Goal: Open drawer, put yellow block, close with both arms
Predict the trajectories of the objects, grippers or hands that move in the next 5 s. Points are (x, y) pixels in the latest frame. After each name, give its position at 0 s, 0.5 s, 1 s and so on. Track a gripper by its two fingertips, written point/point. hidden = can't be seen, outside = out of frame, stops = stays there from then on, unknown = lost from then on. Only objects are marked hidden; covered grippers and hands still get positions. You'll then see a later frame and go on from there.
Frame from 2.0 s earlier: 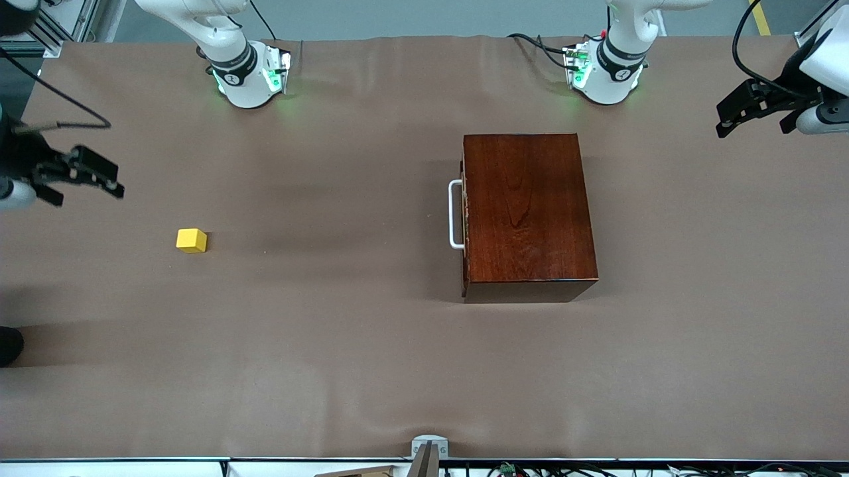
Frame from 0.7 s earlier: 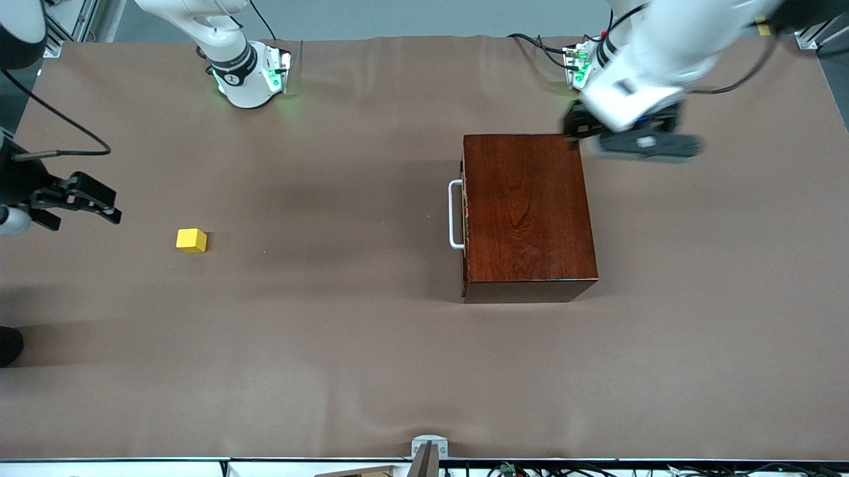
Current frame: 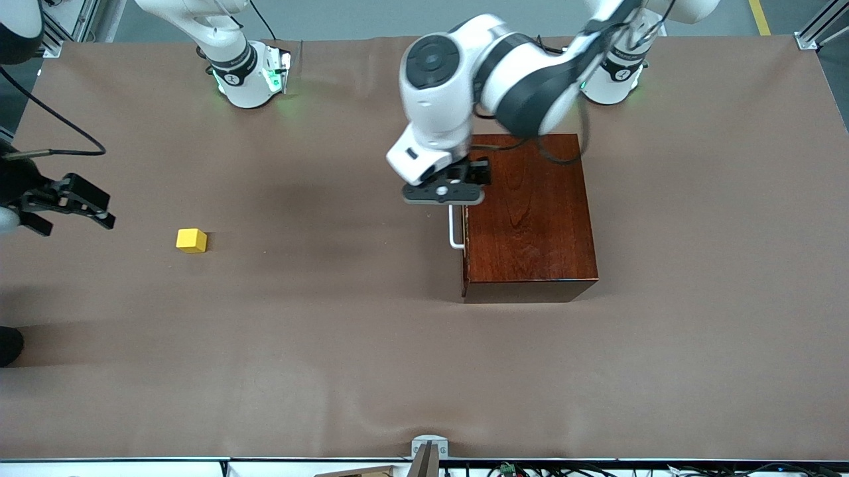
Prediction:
wooden drawer with white handle: (517, 219) (517, 219) (517, 219) (517, 219) (516, 219) (511, 219) (500, 219) (481, 219) (457, 219) (444, 219) (447, 219)
robot's left gripper: (426, 189)/(470, 189) (403, 200)/(440, 194) (412, 208)/(447, 201) (420, 208)/(455, 201) (419, 212)/(452, 204) (410, 214)/(445, 207) (402, 216)/(437, 207) (383, 218)/(418, 208) (352, 215)/(388, 207) (342, 212)/(378, 205) (344, 217)/(380, 208)
robot's right gripper: (52, 232)/(110, 225) (46, 213)/(103, 208) (57, 199)/(113, 194) (46, 199)/(102, 196) (79, 217)/(127, 216) (101, 217)/(147, 217) (135, 225)/(175, 224) (137, 228)/(175, 229) (152, 236)/(188, 238) (158, 236)/(193, 238) (163, 237)/(193, 239)

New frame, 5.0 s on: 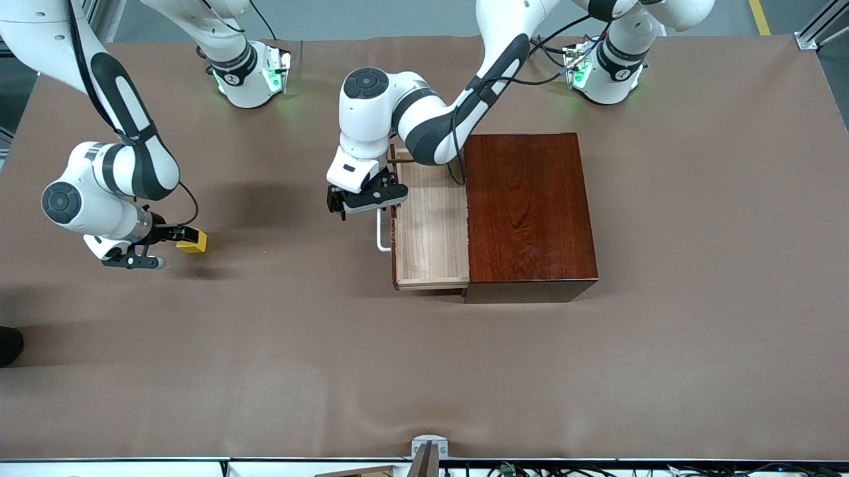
yellow block: (191, 240) (191, 240) (190, 237) (188, 232) (191, 225) (226, 218) (262, 210) (305, 202) (342, 195) (388, 197) (410, 204)
robot's left gripper: (343, 217)/(380, 208) (336, 214)/(375, 205) (363, 202)/(407, 191) (480, 194)/(529, 176) (611, 187)/(668, 172) (699, 177)/(762, 170) (710, 164)/(770, 158) (710, 161)/(771, 157) (714, 160)/(775, 156) stops
robot's right gripper: (164, 237)/(194, 239) (174, 238)/(198, 239) (178, 234)/(197, 234) (175, 228)/(195, 228) (178, 222)/(198, 222) (204, 214)/(224, 218) (250, 203)/(270, 212) (295, 195)/(313, 208) (333, 187)/(347, 205) (388, 189)/(398, 210) (410, 196)/(416, 218)

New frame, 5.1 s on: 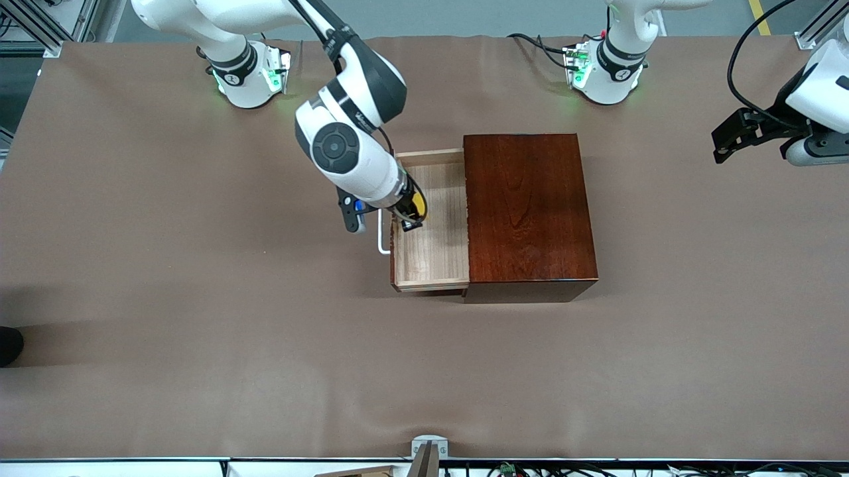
robot's left gripper: (719, 159)/(781, 154) (723, 159)/(785, 155) (725, 159)/(787, 155) (726, 164)/(789, 160) (726, 165)/(789, 160) (702, 164)/(760, 163) (640, 165)/(694, 158) (556, 168)/(606, 156) (442, 177)/(486, 160) (382, 184)/(422, 167) (339, 192)/(371, 171)
robot's right gripper: (414, 197)/(420, 219) (423, 200)/(429, 221) (422, 194)/(430, 226) (392, 188)/(401, 228) (348, 203)/(363, 243) (267, 199)/(288, 240) (229, 199)/(251, 241) (201, 192)/(225, 233) (124, 170)/(157, 204) (65, 163)/(111, 176) (37, 158)/(87, 167)

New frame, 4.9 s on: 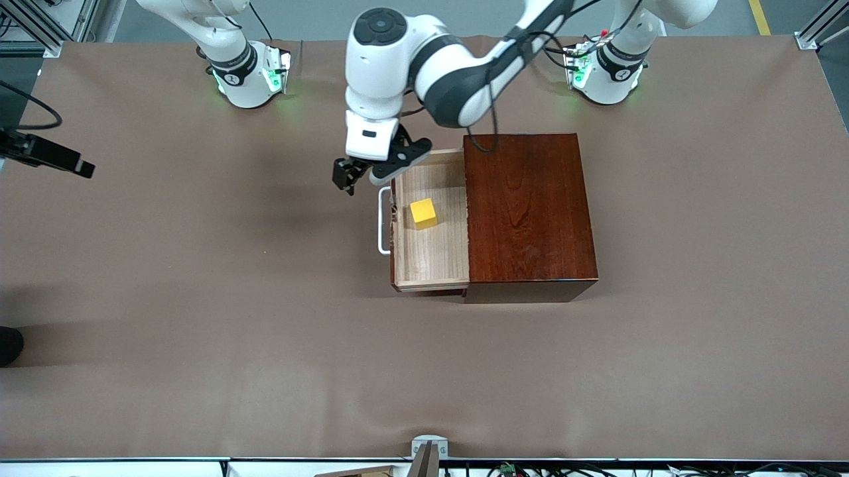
wooden drawer with white handle: (447, 219) (447, 219) (447, 219) (447, 219) (450, 219) (465, 219) (489, 219) (512, 219) stops
robot's left gripper: (348, 192)/(382, 172) (325, 196)/(352, 175) (333, 210)/(357, 188) (341, 216)/(363, 193) (359, 225)/(376, 199) (380, 228)/(394, 199) (413, 230)/(422, 198) (440, 232)/(446, 198) (433, 234)/(444, 200) (458, 233)/(483, 197) (518, 233)/(548, 195)
robot's right gripper: (42, 161)/(91, 171) (40, 147)/(93, 153) (45, 148)/(100, 149) (54, 148)/(111, 147) stops

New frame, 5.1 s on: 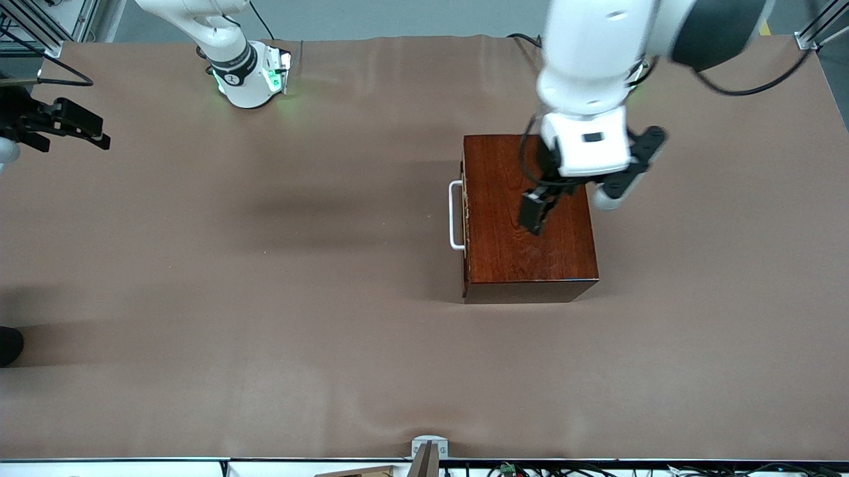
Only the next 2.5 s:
robot's left gripper: (533, 232)/(565, 195) (609, 188)/(662, 164) (668, 173)/(729, 160) (681, 149)/(743, 148) (661, 138)/(720, 142) (693, 137)/(751, 142)

